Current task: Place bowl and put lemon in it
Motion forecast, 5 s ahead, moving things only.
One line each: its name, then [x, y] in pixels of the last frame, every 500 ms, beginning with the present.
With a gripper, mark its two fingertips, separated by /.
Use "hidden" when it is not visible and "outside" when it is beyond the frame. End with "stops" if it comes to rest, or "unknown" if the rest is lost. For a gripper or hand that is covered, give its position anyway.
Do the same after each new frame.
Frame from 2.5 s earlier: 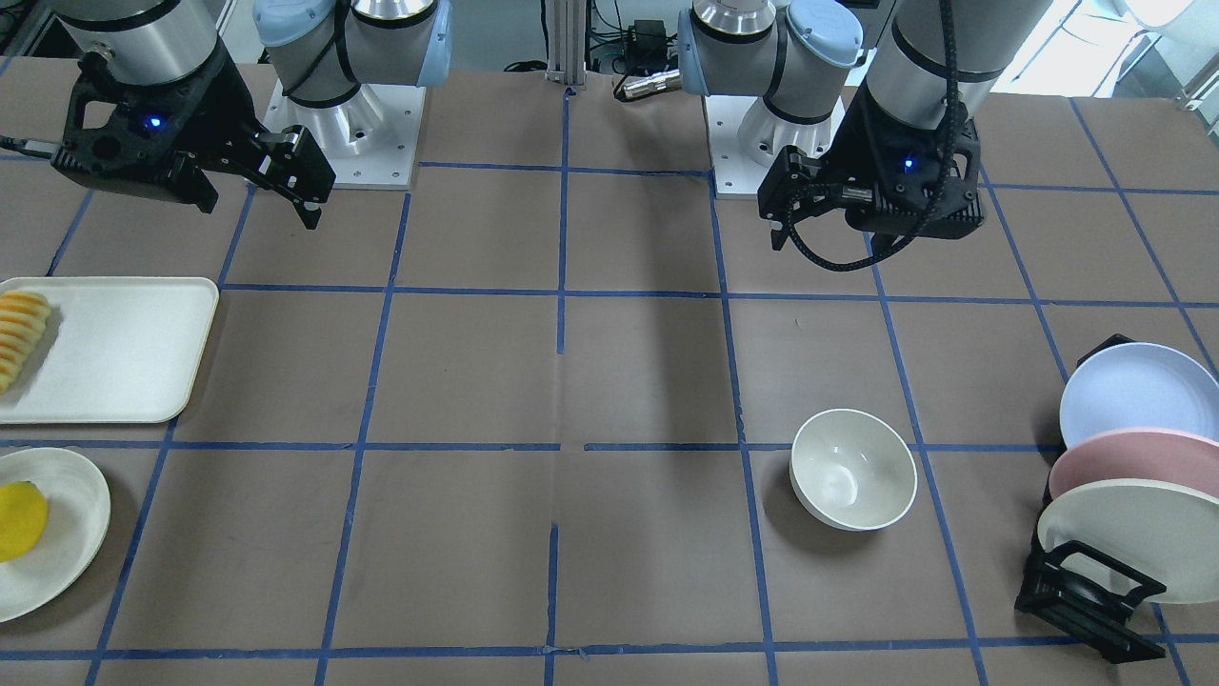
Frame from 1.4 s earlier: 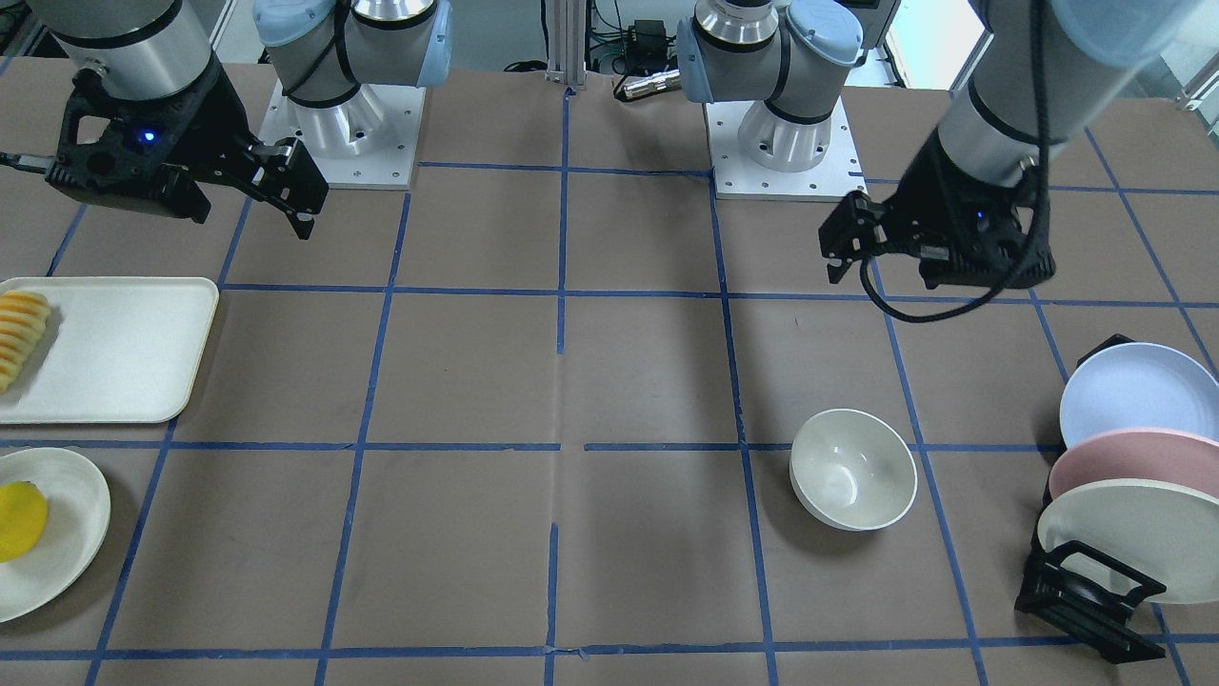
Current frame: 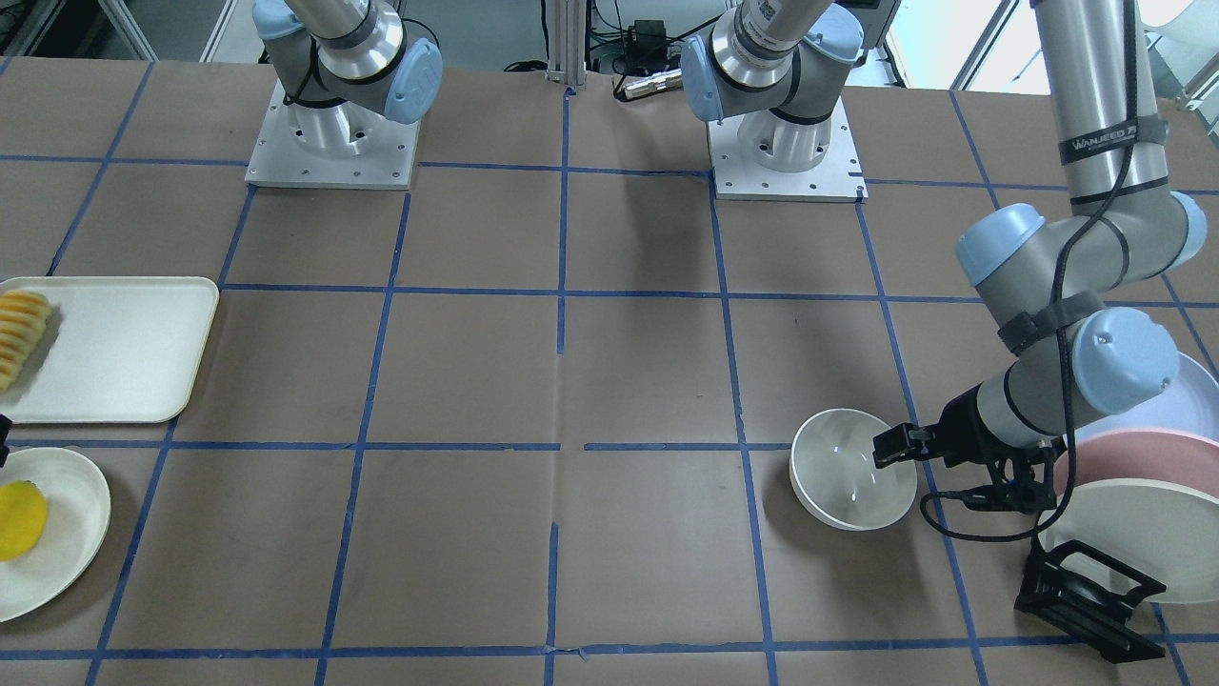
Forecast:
white bowl: [853, 469] [850, 468] [846, 467] [828, 461] [805, 453] [780, 446] [647, 428] [561, 418] stops
yellow lemon: [15, 520] [15, 520] [15, 520] hidden hidden hidden hidden [70, 461] [211, 443] [351, 425] [431, 404]
robot's left gripper: [942, 458]/[879, 459] [923, 470]/[870, 471] [890, 470]/[886, 470] [889, 470]/[889, 470] [885, 470]/[885, 470] [840, 453]/[840, 453] [685, 435]/[685, 435] [615, 427]/[615, 427] [612, 431]/[612, 431] [633, 427]/[598, 423] [680, 334]/[602, 325]
robot's right gripper: outside [8, 492]/outside [32, 501]/outside [36, 511]/outside [28, 521]/outside outside outside [105, 454]/[32, 452] [250, 441]/[183, 436] [385, 413]/[322, 411] [461, 388]/[400, 388]

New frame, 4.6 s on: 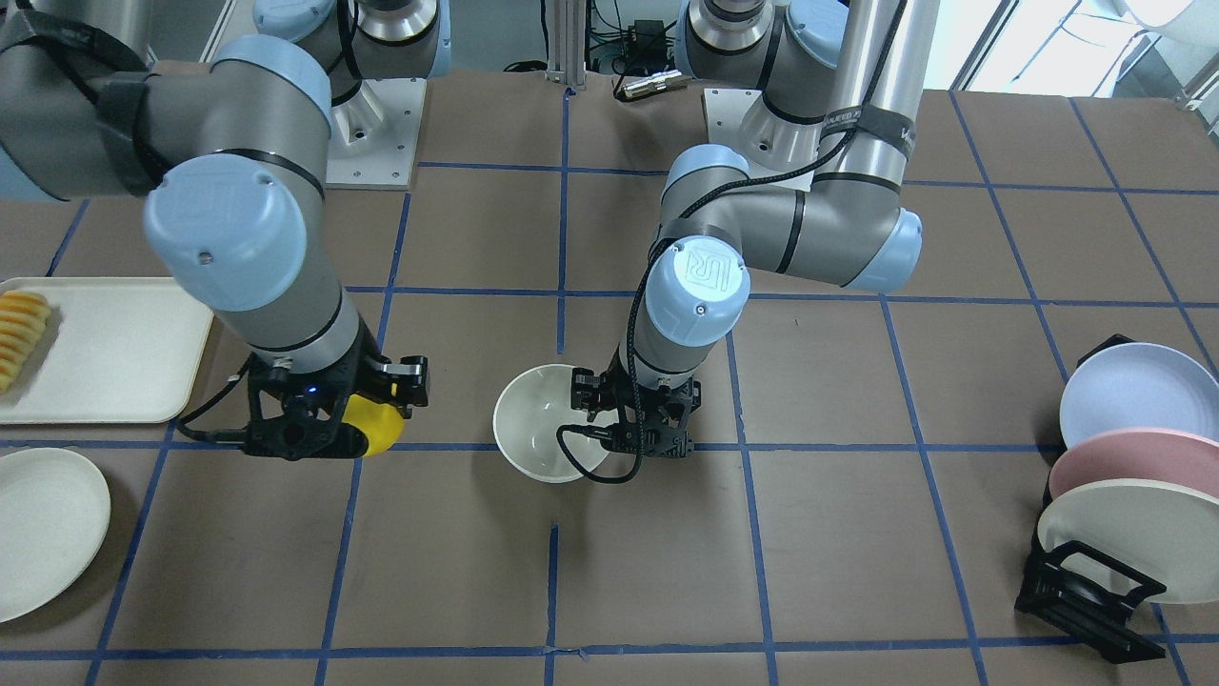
yellow lemon: [369, 423] [440, 401] [479, 403] [515, 409] [551, 415] [558, 427] stops
robot's left gripper: [640, 419]/[596, 415] [684, 320]/[605, 311] [734, 268]/[649, 260] [851, 259]/[764, 255] [862, 255]/[775, 252] [858, 264]/[768, 261] stops
robot's right gripper: [399, 408]/[336, 407] [467, 386]/[407, 386] [507, 385]/[449, 386] [558, 404]/[503, 405] [579, 410]/[527, 411] [579, 415]/[529, 416] [578, 421]/[528, 421] [584, 418]/[518, 419] [572, 402]/[497, 402] [462, 381]/[376, 375] [335, 319]/[242, 308]

